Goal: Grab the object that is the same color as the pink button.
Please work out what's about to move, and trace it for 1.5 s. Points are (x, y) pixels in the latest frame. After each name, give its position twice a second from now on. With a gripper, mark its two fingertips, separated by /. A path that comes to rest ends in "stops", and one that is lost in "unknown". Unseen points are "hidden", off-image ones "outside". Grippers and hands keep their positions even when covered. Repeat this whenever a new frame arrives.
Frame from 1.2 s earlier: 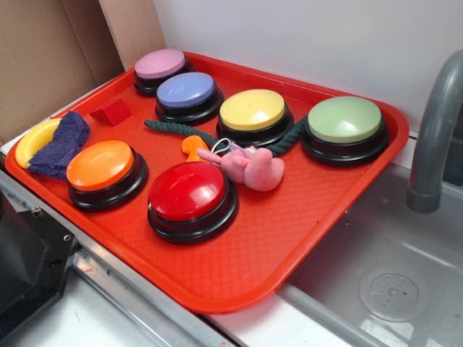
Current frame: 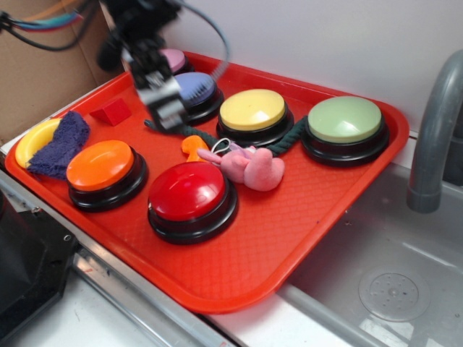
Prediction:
pink plush bunny: (247, 166) (251, 164) (265, 159) (264, 154)
robot's right gripper: (151, 79)/(170, 110) (228, 140)/(250, 176) (262, 159)/(285, 193) (268, 166)/(285, 190)

